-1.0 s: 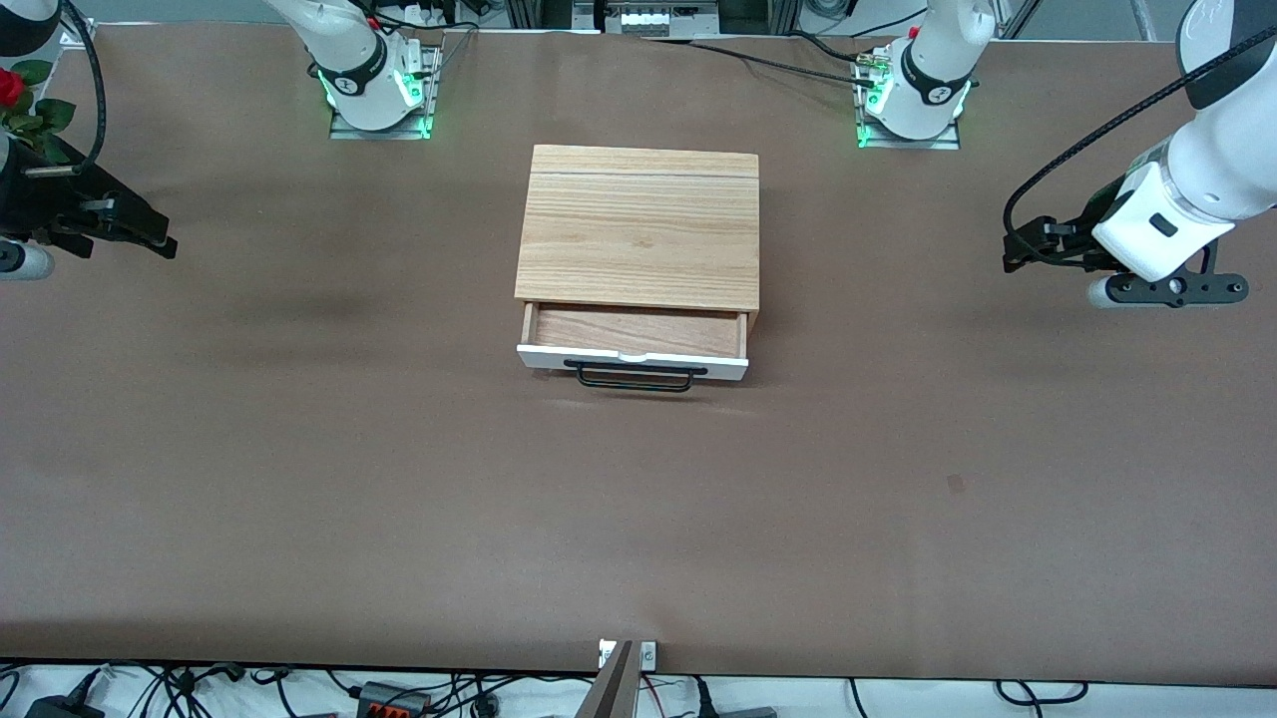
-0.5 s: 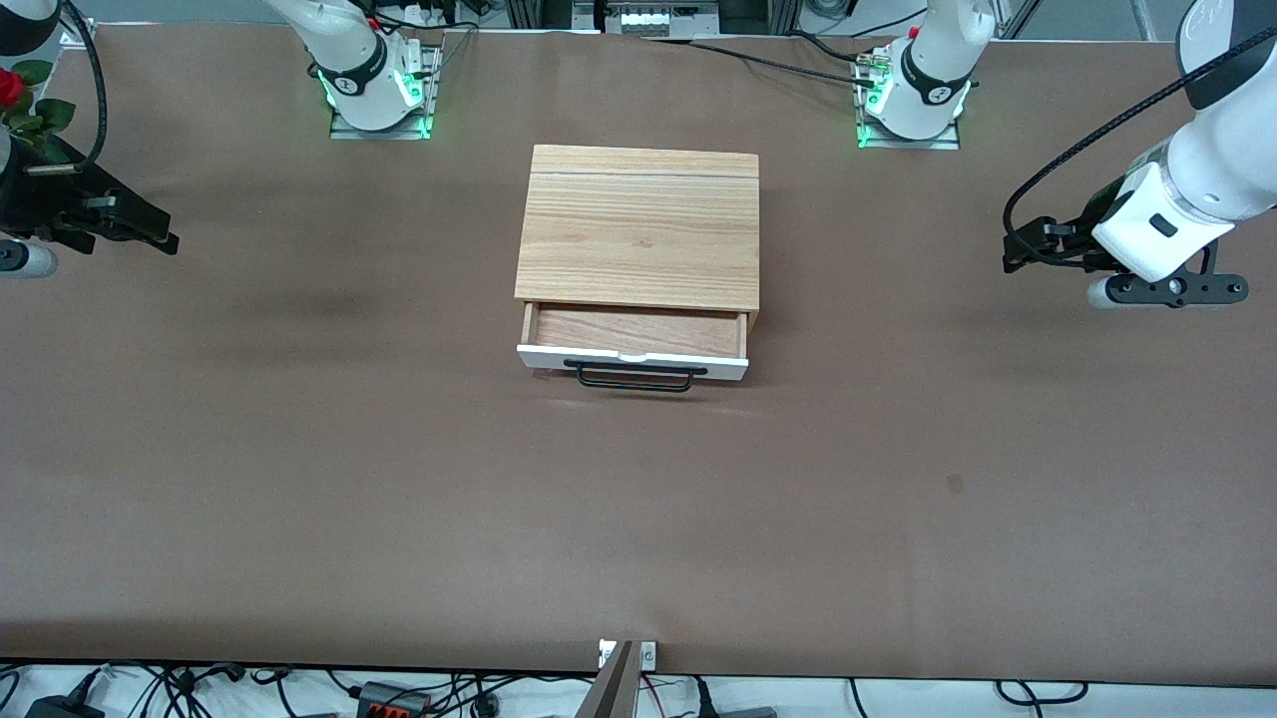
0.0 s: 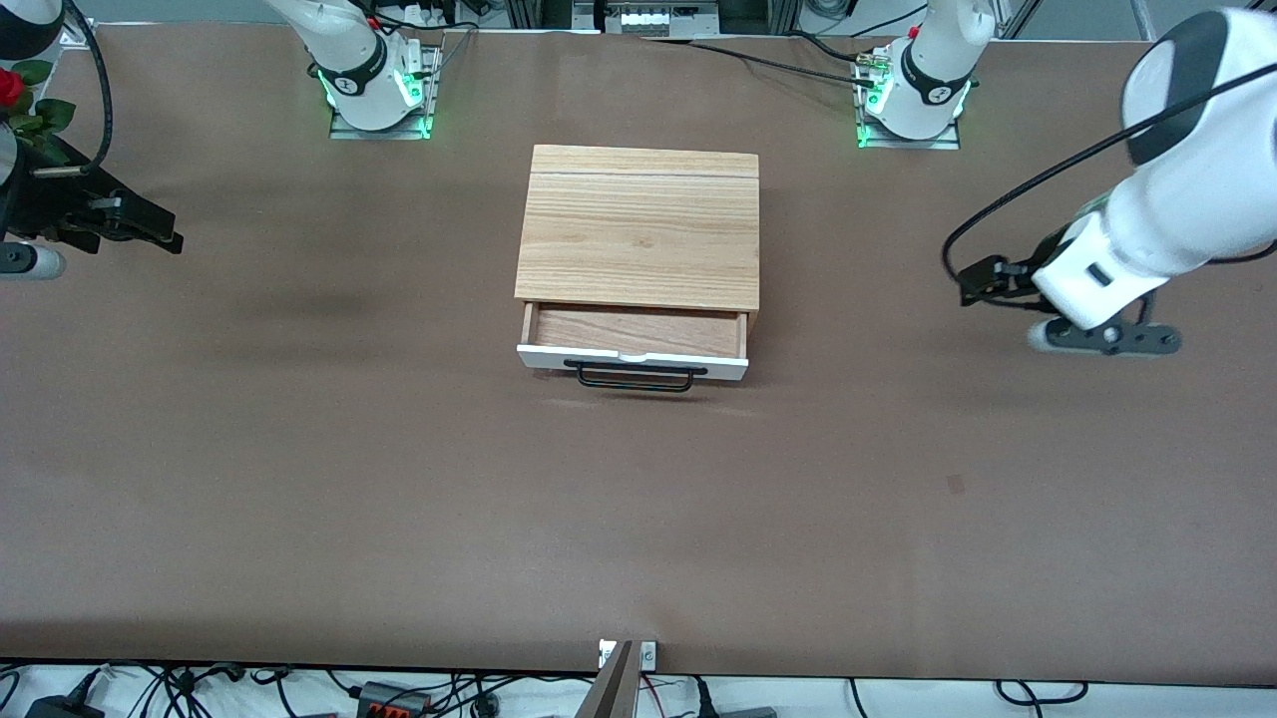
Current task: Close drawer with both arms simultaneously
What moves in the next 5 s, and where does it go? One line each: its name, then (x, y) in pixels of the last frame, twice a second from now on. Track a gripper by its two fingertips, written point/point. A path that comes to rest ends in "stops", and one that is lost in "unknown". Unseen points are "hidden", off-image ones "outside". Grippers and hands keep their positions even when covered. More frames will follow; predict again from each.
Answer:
white-front wooden drawer with black handle: (635, 343) (635, 343) (635, 343) (635, 343) (635, 343) (635, 339) (635, 333) (635, 323) (635, 316) stops
robot's left gripper: (965, 299)/(1038, 304) (857, 358)/(922, 365) (804, 407)/(864, 415) (739, 408)/(795, 418) (718, 401)/(773, 410) (710, 377)/(766, 388) (710, 364)/(765, 376) (701, 336)/(755, 350) (697, 317)/(750, 333) (697, 318)/(750, 334) (719, 360)/(775, 373)
robot's right gripper: (100, 247)/(176, 247) (164, 279)/(234, 276) (314, 356)/(371, 346) (416, 398)/(467, 392) (515, 392)/(567, 392) (537, 381)/(589, 380) (544, 372)/(596, 370) (543, 344)/(595, 341) (542, 325)/(594, 321) stops

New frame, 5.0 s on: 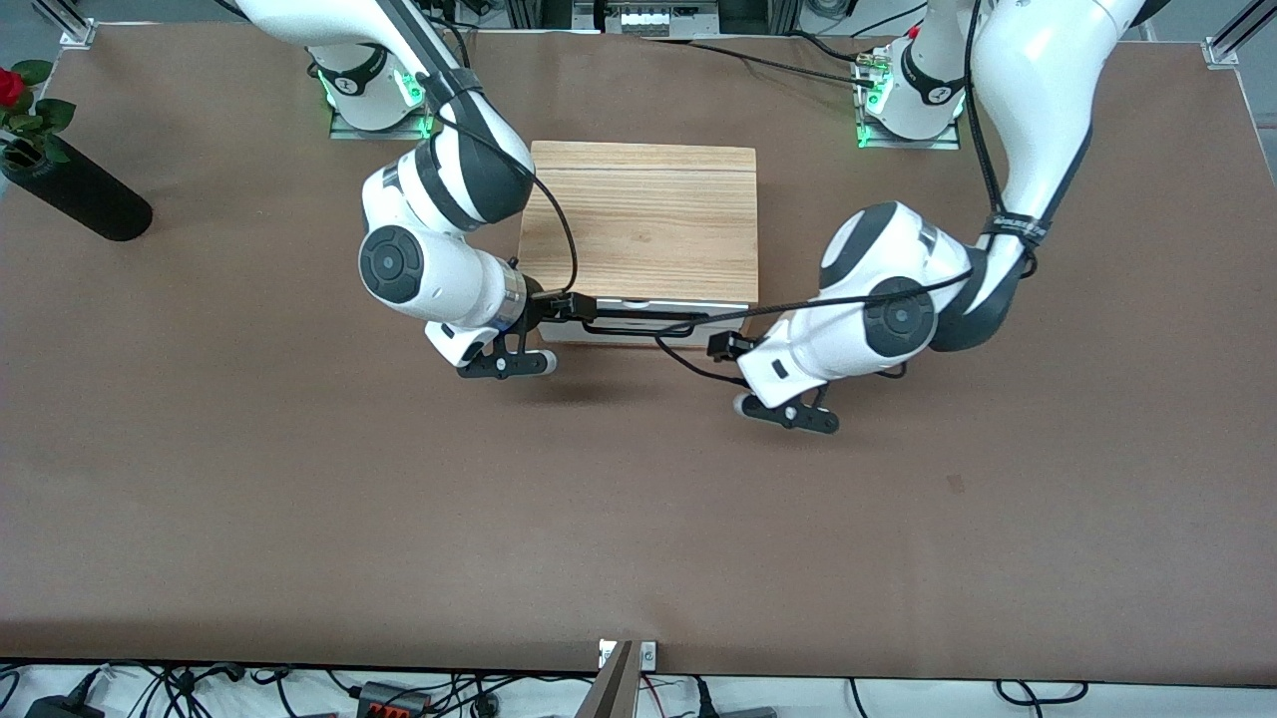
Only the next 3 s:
robot's left gripper: (717, 358)/(774, 371) (812, 383)/(876, 387) (942, 341)/(1016, 354) (1045, 294)/(1130, 300) (1024, 287)/(1109, 294) (1017, 256)/(1100, 263) (1011, 253)/(1092, 257)
robot's right gripper: (534, 322)/(588, 317) (445, 344)/(504, 343) (275, 349)/(346, 342) (163, 295)/(244, 287) (135, 278)/(212, 273) (147, 268)/(220, 264) (85, 223)/(163, 225)

